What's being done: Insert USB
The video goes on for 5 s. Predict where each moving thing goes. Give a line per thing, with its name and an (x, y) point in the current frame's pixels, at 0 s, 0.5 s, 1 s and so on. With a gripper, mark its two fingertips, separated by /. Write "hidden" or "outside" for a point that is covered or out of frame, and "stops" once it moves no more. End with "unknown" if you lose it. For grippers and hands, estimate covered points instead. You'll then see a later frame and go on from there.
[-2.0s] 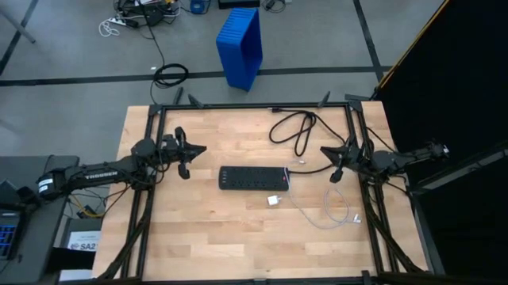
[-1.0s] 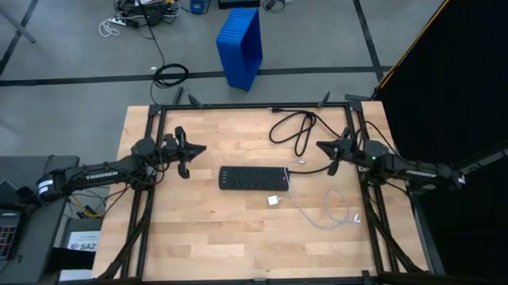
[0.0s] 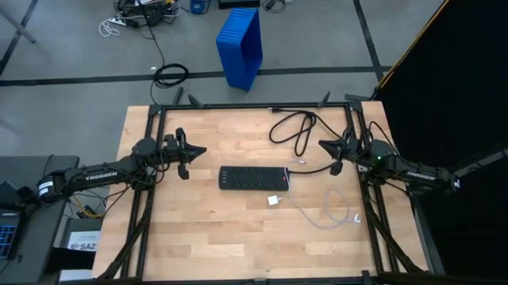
robot's left gripper: (206, 149)/(206, 149) (206, 150)/(206, 150) (206, 150)/(206, 150) (206, 151)/(206, 151) (198, 143)/(198, 143) (189, 134)/(189, 134) (192, 138)/(192, 138) (194, 140)/(194, 140) stops

